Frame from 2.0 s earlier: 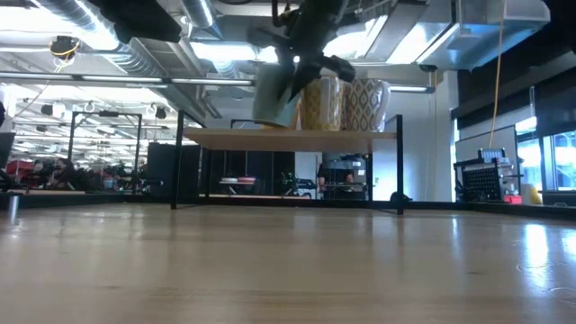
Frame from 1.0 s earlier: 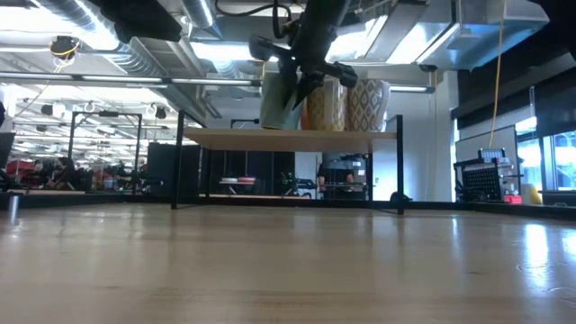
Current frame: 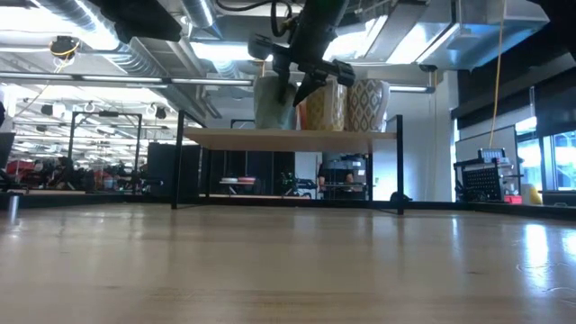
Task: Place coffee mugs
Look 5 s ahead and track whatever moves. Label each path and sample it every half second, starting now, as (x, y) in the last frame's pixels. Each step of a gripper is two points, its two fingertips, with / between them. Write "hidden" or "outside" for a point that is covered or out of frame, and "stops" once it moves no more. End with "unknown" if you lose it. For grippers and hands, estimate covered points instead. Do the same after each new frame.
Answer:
robot's left gripper: (181, 37)/(181, 30) (180, 38)/(181, 31) (180, 38)/(181, 31) (181, 39)/(181, 32) (216, 65)/(217, 61) (249, 101)/(252, 100) (256, 95)/(259, 93) (261, 97)/(264, 95) (244, 85)/(249, 83) (253, 113)/(258, 113) (257, 112)/(261, 111)
robot's right gripper: (281, 102)/(293, 105) (279, 101)/(292, 104) (278, 92)/(291, 95) (281, 79)/(293, 83) (311, 51)/(320, 55) (315, 55)/(322, 57) (313, 58)/(320, 61) (310, 64)/(317, 66) stops

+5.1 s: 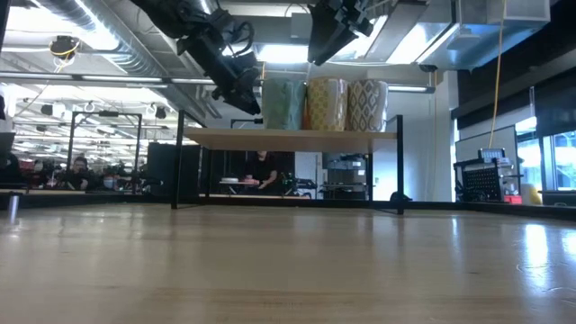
light blue faceted mug: hidden hidden hidden hidden hidden hidden hidden hidden (473, 125) (395, 136) (369, 160)
robot's left gripper: (256, 112)/(260, 111) (236, 53)/(239, 49) (199, 15)/(197, 4) (203, 19)/(200, 5) (218, 27)/(217, 12) (225, 40)/(224, 24) (225, 41)/(224, 26) stops
robot's right gripper: (310, 64)/(317, 66) (314, 32)/(321, 38) outside outside outside outside outside outside outside (391, 148)/(390, 148) (375, 177)/(373, 176)

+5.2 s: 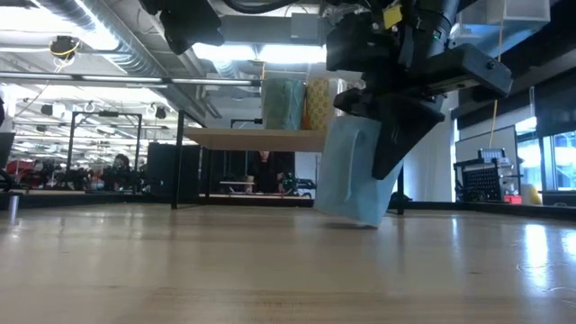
light blue faceted mug: (359, 170) (364, 179) (364, 179) (364, 179) (364, 179) (368, 179) (372, 179) (371, 166) (351, 119) (310, 100) (269, 81)
robot's left gripper: (222, 42)/(220, 28) (221, 37)/(218, 21) (233, 45)/(232, 29) (281, 83)/(288, 63) (317, 137)/(336, 121) (327, 170)/(347, 159) (337, 169)/(350, 164) (346, 170)/(350, 168) (319, 87)/(322, 84) (252, 9)/(254, 7) (224, 9)/(227, 8)
robot's right gripper: (376, 178)/(373, 178) (367, 175)/(357, 175) (376, 58)/(365, 73) (467, 4)/(452, 21) (510, 28)/(491, 45) (510, 29)/(491, 46) (508, 30)/(489, 46) (507, 31)/(488, 46) (499, 31)/(482, 45) (478, 27)/(466, 39) (473, 29)/(463, 39)

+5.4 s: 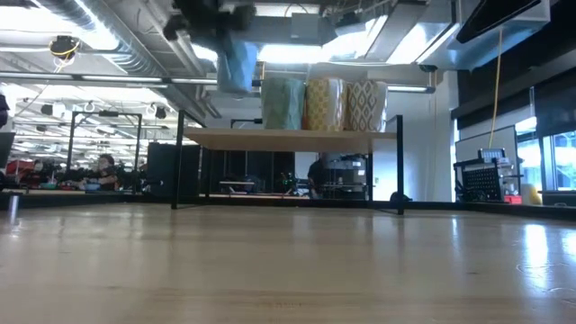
light blue faceted mug: (237, 67) (237, 86) (237, 106) (238, 112) stops
robot's left gripper: (229, 54)/(232, 53) (232, 88)/(235, 88) (232, 103)/(235, 103) (233, 109)/(236, 108) (231, 110)/(240, 109) (234, 105)/(244, 103) (232, 91)/(242, 89) (249, 29)/(252, 15) outside outside outside
robot's right gripper: (472, 29)/(462, 39) (467, 28)/(458, 37) (464, 27)/(456, 36) (461, 26)/(454, 35) (457, 25)/(451, 33) (447, 34)/(443, 42) (447, 34)/(443, 41) (444, 29)/(441, 38) (451, 27)/(445, 39) outside outside

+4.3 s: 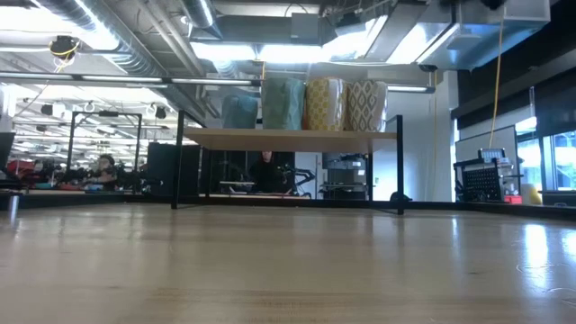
white mug with red floral pattern: hidden hidden hidden hidden hidden hidden hidden (67, 144) (120, 161) (127, 162) (132, 164)
robot's left gripper: outside outside outside outside outside outside outside (21, 133)/(15, 132) (80, 149)/(76, 149) (105, 151)/(88, 150) (119, 106)/(94, 101)
robot's right gripper: outside/(446, 9) outside outside outside outside outside outside outside/(139, 32) outside/(126, 41) outside/(129, 61) outside

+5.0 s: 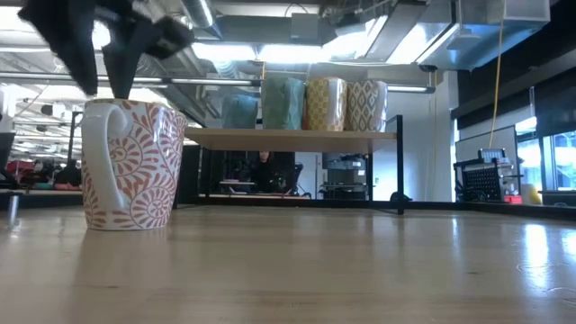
robot's left gripper: (119, 106)/(94, 101) (152, 0)/outside outside (64, 53)/(76, 35) (91, 103)/(114, 86) (106, 145)/(129, 135) (83, 140)/(104, 136) (60, 120)/(76, 112) (97, 143)/(114, 136) (107, 149)/(113, 148) (105, 143)/(111, 141)
robot's right gripper: outside outside (504, 9)/(473, 49) (509, 55)/(482, 88) (514, 68)/(486, 97) (529, 78)/(496, 105) stops

